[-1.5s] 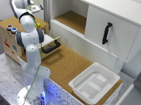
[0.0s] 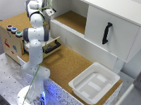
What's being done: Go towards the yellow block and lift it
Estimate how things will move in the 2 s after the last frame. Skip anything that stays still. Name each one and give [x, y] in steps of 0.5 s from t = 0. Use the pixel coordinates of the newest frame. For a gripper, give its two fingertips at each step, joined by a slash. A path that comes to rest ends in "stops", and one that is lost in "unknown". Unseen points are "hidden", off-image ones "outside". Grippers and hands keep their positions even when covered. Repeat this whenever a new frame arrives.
gripper: [42, 20]/[38, 24] [41, 21]/[36, 24] [39, 23]/[36, 24] [38, 22]/[36, 23] [40, 21]/[37, 22]

